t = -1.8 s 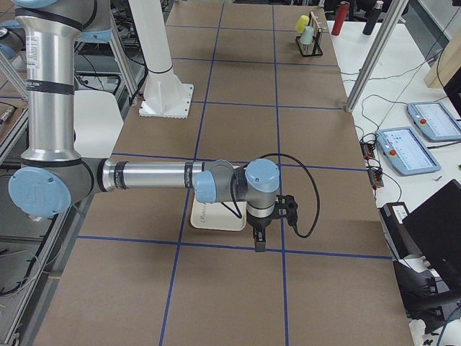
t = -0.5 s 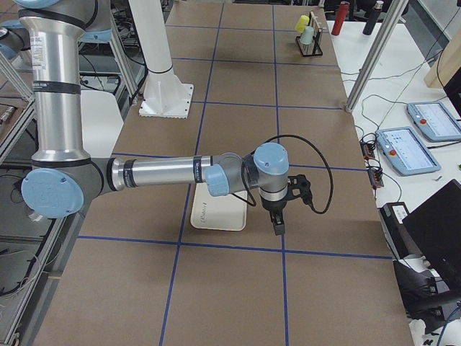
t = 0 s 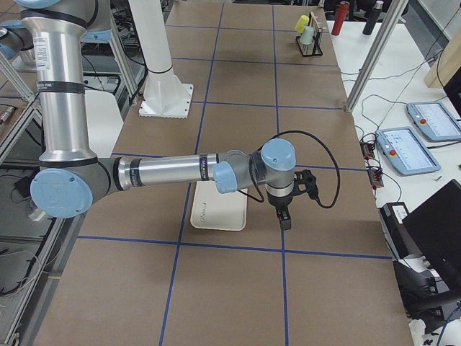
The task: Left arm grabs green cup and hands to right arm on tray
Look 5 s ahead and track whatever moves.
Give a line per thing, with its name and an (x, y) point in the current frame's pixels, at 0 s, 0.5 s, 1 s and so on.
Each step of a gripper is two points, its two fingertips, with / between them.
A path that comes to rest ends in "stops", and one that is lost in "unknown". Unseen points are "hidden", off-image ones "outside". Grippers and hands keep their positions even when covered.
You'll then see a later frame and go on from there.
robot's left gripper: outside (299, 3)/(296, 10) (309, 9)/(309, 16) (310, 19)/(312, 27) (308, 26)/(311, 33) (307, 28)/(309, 36) stops

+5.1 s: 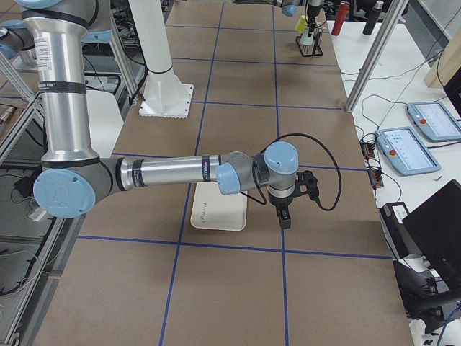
pale green cup: (307, 35) (309, 34) (311, 29) (313, 25) (313, 23) (312, 21) (309, 22) (305, 27) (299, 29) (289, 31) (278, 33)
robot's left gripper: (307, 31)/(308, 37) (308, 30)/(309, 35) (311, 25)/(312, 31) (313, 19)/(313, 25) (313, 11)/(313, 16) (312, 10)/(312, 14) (309, 19)/(309, 22) (303, 26)/(304, 26) (299, 27)/(301, 26) (291, 33)/(292, 31) (279, 35)/(282, 31)
robot's right gripper: (277, 201)/(283, 224) (277, 201)/(283, 224) (277, 200)/(283, 224) (277, 200)/(283, 224) (278, 199)/(284, 223) (280, 182)/(287, 205) (292, 150)/(297, 172) (298, 117)/(300, 139) (301, 94)/(299, 114) (292, 72)/(289, 93) (277, 56)/(275, 77)

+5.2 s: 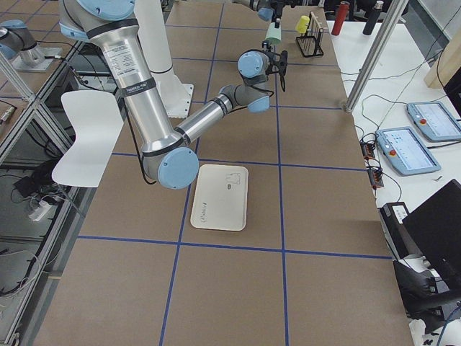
pale green cup: (274, 34) (266, 32) (259, 30) (249, 33) (240, 38) (236, 40) (231, 42) stops
robot's left gripper: (273, 34)/(276, 29) (265, 26)/(268, 16) (258, 27)/(264, 17) (247, 36)/(252, 26) (238, 39)/(244, 30) (233, 41)/(239, 31) (228, 42)/(234, 32) (225, 43)/(231, 35) stops
robot's right gripper: (270, 50)/(268, 71) (261, 42)/(259, 63) (254, 27)/(251, 48) (241, 22)/(237, 40) (238, 22)/(235, 40) (238, 22)/(234, 40) (237, 23)/(233, 41) (236, 23)/(233, 41) (236, 26)/(233, 44) (236, 26)/(233, 44) (236, 28)/(234, 40)

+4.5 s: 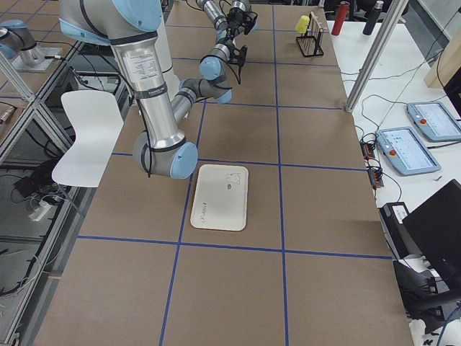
pale green cup: (230, 43) (230, 43) (230, 43) (230, 43) (230, 43) (231, 44) (231, 46) (232, 47) (243, 56) (256, 67) (268, 82)
robot's left gripper: (225, 44)/(231, 35) (225, 44)/(230, 35) (225, 44)/(230, 35) (224, 44)/(230, 35) (224, 44)/(230, 35) (225, 44)/(230, 35) (225, 44)/(230, 34) (224, 44)/(231, 31) (224, 44)/(231, 31) (226, 45)/(233, 31) (237, 50)/(240, 38)
robot's right gripper: (236, 26)/(233, 44) (236, 28)/(234, 40) (236, 29)/(234, 40) (236, 30)/(234, 41) (235, 31)/(234, 40) (234, 36)/(233, 41) (234, 38)/(233, 40) (234, 38)/(233, 40) (235, 39)/(235, 41) (253, 52)/(252, 53) (271, 72)/(270, 73)

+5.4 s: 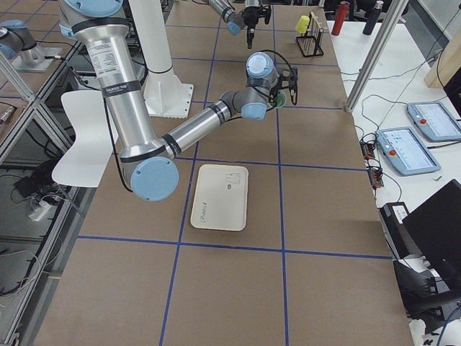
pale green cup: (277, 98) (277, 129) (266, 161) (255, 171) (245, 176) (240, 177) (236, 178) (234, 181) (233, 182) stops
robot's left gripper: (249, 48)/(251, 39) (268, 36)/(268, 30) (273, 26)/(270, 26) (273, 15)/(268, 19) (269, 9)/(263, 14) stops
robot's right gripper: (277, 91)/(277, 93) (278, 121)/(278, 122) (266, 153)/(266, 154) (256, 169)/(256, 170) (243, 168)/(244, 169) (237, 170)/(237, 171) (235, 171)/(236, 172) (233, 173)/(234, 174) (232, 175)/(233, 176) (231, 168)/(235, 178) (236, 159)/(242, 176)

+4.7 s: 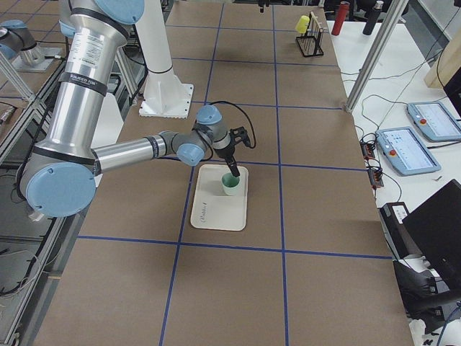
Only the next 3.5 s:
robot's left gripper: (266, 8)/(261, 13) (266, 7)/(261, 12) outside/(260, 5) outside outside stops
robot's right gripper: (232, 163)/(238, 175) (244, 160)/(251, 176) (266, 167)/(276, 185) (265, 192)/(276, 214) (256, 206)/(264, 229) stops

